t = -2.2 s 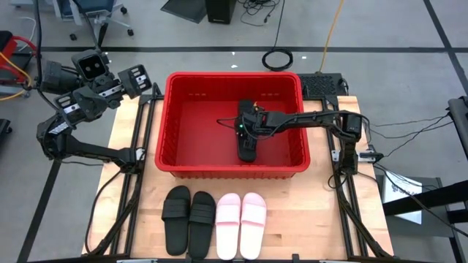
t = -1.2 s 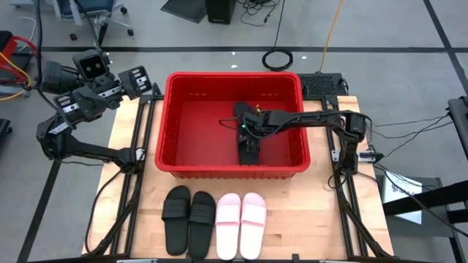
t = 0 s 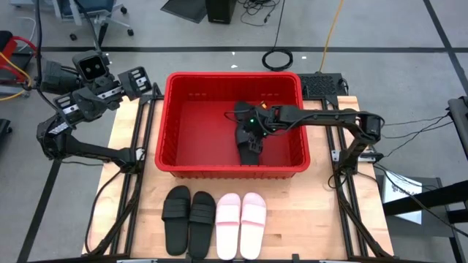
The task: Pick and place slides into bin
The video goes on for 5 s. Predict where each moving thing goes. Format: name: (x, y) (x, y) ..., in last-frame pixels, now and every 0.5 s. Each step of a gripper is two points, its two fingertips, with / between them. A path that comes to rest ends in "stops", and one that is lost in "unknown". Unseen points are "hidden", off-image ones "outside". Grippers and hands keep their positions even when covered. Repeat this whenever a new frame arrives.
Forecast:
pink slide sandal: (228, 226) (228, 226) (228, 226) (228, 226) (228, 226) (228, 226) (228, 226) (228, 226) (228, 225) (228, 221) (229, 211)
robot's left gripper: (131, 94)/(106, 106) (131, 94)/(106, 106) (135, 97)/(111, 108) (152, 133)/(126, 145) (181, 174)/(157, 188) (207, 187)/(195, 204) (219, 217)/(212, 234) (224, 218)/(219, 233) (228, 220)/(224, 233) (232, 202)/(230, 214) (230, 193)/(229, 200)
robot's right gripper: (246, 140)/(250, 129) (244, 127)/(249, 117) (238, 116)/(241, 105) (249, 134)/(244, 120) (262, 156)/(253, 139) (270, 176)/(258, 157) (271, 181)/(258, 162) (263, 173)/(254, 155) (260, 175)/(252, 157) (258, 173)/(251, 155) (256, 167)/(251, 149)

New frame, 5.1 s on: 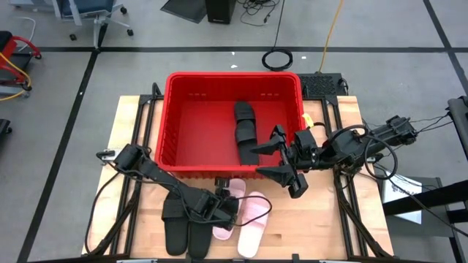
pink slide sandal: (229, 209) (229, 210) (222, 218) (214, 212) (211, 161) (214, 124) (216, 118) (218, 121) (221, 122) stops
robot's left gripper: (229, 195)/(229, 200) (227, 201)/(227, 202) (224, 202)/(224, 202) (222, 200)/(222, 201) (209, 132)/(209, 132) (205, 104)/(205, 105) (212, 102)/(212, 103) (213, 109)/(214, 110) (219, 111)/(219, 112) (221, 111)/(222, 112) (222, 115)/(223, 122)
robot's right gripper: (256, 166)/(251, 149) (257, 166)/(251, 149) (258, 169)/(252, 151) (264, 164)/(256, 145) (266, 161)/(259, 142) (267, 152)/(260, 134) (268, 141)/(263, 125) (265, 130)/(262, 115) (263, 124)/(261, 110) stops

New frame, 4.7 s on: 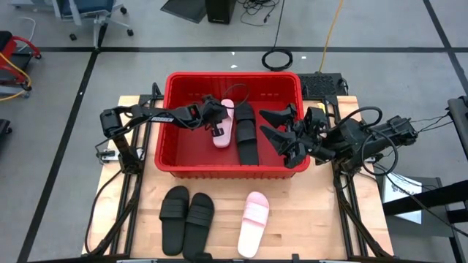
pink slide sandal: (253, 224) (253, 224) (253, 224) (253, 224) (253, 224) (253, 224) (253, 224) (254, 220) (260, 222) (262, 230) (251, 205)
robot's left gripper: (222, 112)/(223, 114) (221, 116)/(223, 124) (219, 106)/(224, 117) (207, 111)/(212, 122) (194, 108)/(196, 121) (181, 101)/(180, 114) (182, 105)/(180, 118) (182, 108)/(179, 122) (180, 105)/(177, 118) (177, 100)/(174, 114) (175, 99)/(172, 112)
robot's right gripper: (262, 122)/(261, 109) (260, 124)/(260, 111) (256, 128)/(257, 114) (257, 173)/(254, 155) (249, 212)/(248, 193) (257, 231)/(256, 216) (254, 229)/(254, 215) (256, 211)/(258, 200) (255, 206)/(256, 206) (253, 228)/(253, 227) (233, 199)/(233, 199)

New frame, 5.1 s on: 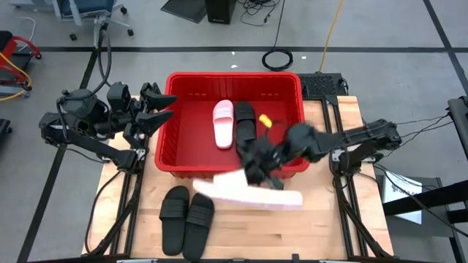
pink slide sandal: (247, 194) (234, 132) (229, 133) (224, 134) (226, 135) (225, 139) (224, 141) (224, 142) stops
robot's left gripper: (175, 98)/(171, 112) (161, 92)/(156, 106) (141, 84)/(135, 98) (144, 87)/(139, 101) (145, 88)/(140, 101) (146, 88)/(141, 102) (146, 89)/(141, 102) (147, 89)/(142, 103) (147, 90)/(142, 103) (147, 100)/(139, 114) (163, 153)/(149, 166)
robot's right gripper: (230, 184)/(230, 184) (225, 112)/(225, 111) (226, 111)/(227, 110) (224, 119)/(224, 119) (225, 120)/(225, 119) (224, 128)/(224, 127) (224, 130)/(224, 130) (224, 132)/(225, 129) (221, 145)/(225, 134) (220, 144)/(225, 130) (212, 127)/(220, 113)

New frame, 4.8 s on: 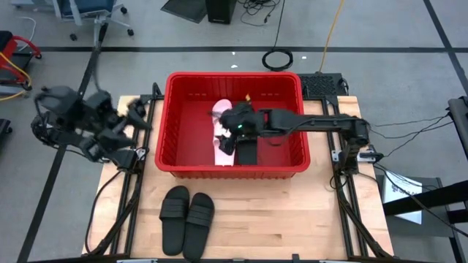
black slide sandal: (174, 220) (174, 220) (174, 220) (174, 220) (174, 219) (173, 216) (170, 212) (162, 223) (167, 208) (182, 172) (187, 139)
robot's left gripper: (153, 130)/(139, 144) (168, 196)/(155, 207) (162, 209)/(157, 224) (168, 212)/(163, 226) (170, 212)/(167, 225) (171, 198)/(171, 210) (170, 198)/(170, 201) (163, 209)/(163, 209) (174, 204)/(174, 204) (187, 152)/(187, 153) (189, 116)/(189, 117)
robot's right gripper: (216, 135)/(223, 122) (211, 121)/(219, 107) (211, 130)/(219, 117) (210, 140)/(218, 127) (210, 143)/(218, 131) (210, 143)/(218, 131) (210, 143)/(218, 130) (211, 141)/(218, 128) (203, 129)/(210, 118) (212, 114)/(212, 102) (229, 108)/(227, 94)

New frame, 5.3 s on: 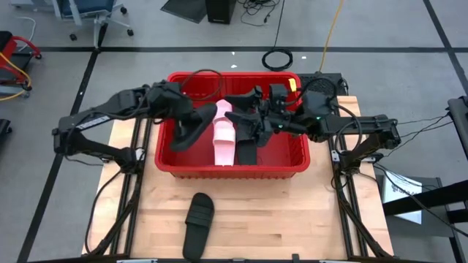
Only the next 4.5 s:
robot's left gripper: (194, 111)/(194, 111) (190, 106)/(190, 106) (192, 109)/(193, 110) (195, 110)/(195, 111) (192, 109)/(192, 113) (191, 107)/(192, 117) (187, 108)/(189, 121) (183, 122)/(186, 135) (190, 153)/(189, 169) (192, 188)/(189, 204)
robot's right gripper: (227, 110)/(226, 96) (225, 107)/(226, 94) (225, 101)/(227, 89) (225, 100)/(228, 88) (224, 101)/(227, 90) (223, 104)/(227, 92) (222, 106)/(226, 94) (222, 110)/(226, 98) (221, 117)/(225, 104) (221, 127)/(224, 112)

